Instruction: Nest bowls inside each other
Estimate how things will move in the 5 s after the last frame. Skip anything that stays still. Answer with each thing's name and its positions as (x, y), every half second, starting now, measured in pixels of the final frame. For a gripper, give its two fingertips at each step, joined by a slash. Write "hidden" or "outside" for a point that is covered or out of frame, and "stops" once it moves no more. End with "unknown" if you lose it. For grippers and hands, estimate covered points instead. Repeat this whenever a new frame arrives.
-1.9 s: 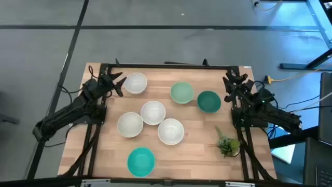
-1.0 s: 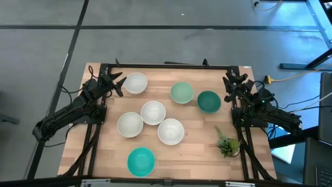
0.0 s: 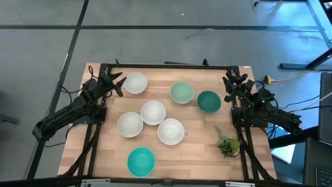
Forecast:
robot's right gripper: (223, 77)/(226, 73) (223, 77)/(226, 73) (222, 78)/(225, 74) (218, 77)/(222, 73) (218, 73)/(222, 69) (217, 71)/(220, 67) (217, 74)/(223, 69) (216, 74)/(223, 68) (211, 82)/(216, 76) (209, 86)/(214, 80) (210, 91)/(215, 85)

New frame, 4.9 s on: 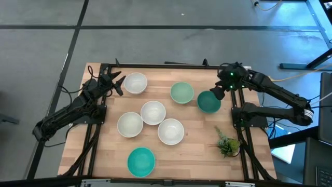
dark green bowl: (209, 102) (209, 102) (209, 102) (209, 102) (209, 102) (208, 103) (208, 103) (205, 103) (198, 94) (190, 85) (182, 91)
robot's right gripper: (210, 90)/(215, 85) (213, 93)/(219, 87) (212, 98)/(219, 93) (213, 97)/(217, 94) (213, 97)/(216, 94) (215, 99)/(218, 97) (216, 101)/(219, 100) (213, 99)/(213, 99) (209, 92)/(209, 92) (199, 78)/(199, 78) (187, 83)/(187, 83)

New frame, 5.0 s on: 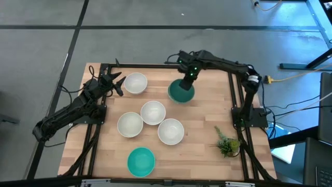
robot's left gripper: (122, 72)/(126, 77) (122, 73)/(126, 77) (122, 74)/(126, 78) (122, 74)/(126, 78) (122, 74)/(126, 78) (122, 74)/(126, 78) (122, 73)/(126, 77) (123, 74)/(127, 78) (126, 79)/(127, 85) (137, 103)/(135, 109) (144, 123)/(143, 130)
robot's right gripper: (187, 83)/(187, 83) (184, 85)/(184, 85) (185, 86)/(185, 85) (184, 86)/(185, 85) (182, 84)/(184, 81) (191, 59)/(194, 55) (207, 66)/(210, 63) (204, 81)/(206, 77) (204, 81)/(206, 78) (204, 82)/(205, 79) (202, 87)/(203, 84)

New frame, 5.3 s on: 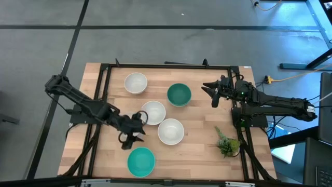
turquoise bowl: (141, 162) (141, 162) (141, 162) (141, 162) (142, 159) (148, 145) (159, 120) (171, 94) (177, 91) (176, 94) (174, 95)
robot's left gripper: (146, 135)/(144, 141) (142, 143)/(141, 149) (141, 147)/(141, 153) (141, 147)/(141, 152) (142, 147)/(142, 148) (150, 135)/(150, 135) (158, 98)/(158, 98) (170, 76)/(170, 77) (175, 80)/(175, 80) (176, 83)/(176, 83) (172, 85)/(172, 85)

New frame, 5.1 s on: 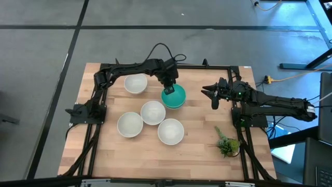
robot's left gripper: (172, 85)/(172, 86) (173, 85)/(173, 86) (176, 80)/(177, 86) (175, 62)/(177, 68) (154, 62)/(156, 69) (138, 80)/(140, 86) (132, 89)/(134, 95) (134, 91)/(135, 97) (134, 90)/(136, 96) (135, 91)/(136, 97) (135, 93)/(135, 95)

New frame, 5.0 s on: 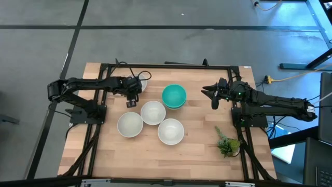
white bowl: (136, 83) (135, 84) (146, 77) (159, 78) (169, 84) (173, 91) (173, 93) stops
robot's left gripper: (135, 93)/(135, 95) (135, 94)/(135, 94) (147, 87)/(147, 87) (159, 87)/(159, 87) (170, 94)/(170, 94) (173, 103)/(173, 103) (174, 104)/(174, 104) (174, 107)/(174, 107) (173, 105)/(173, 109) (178, 96)/(177, 102) (163, 93)/(163, 99)

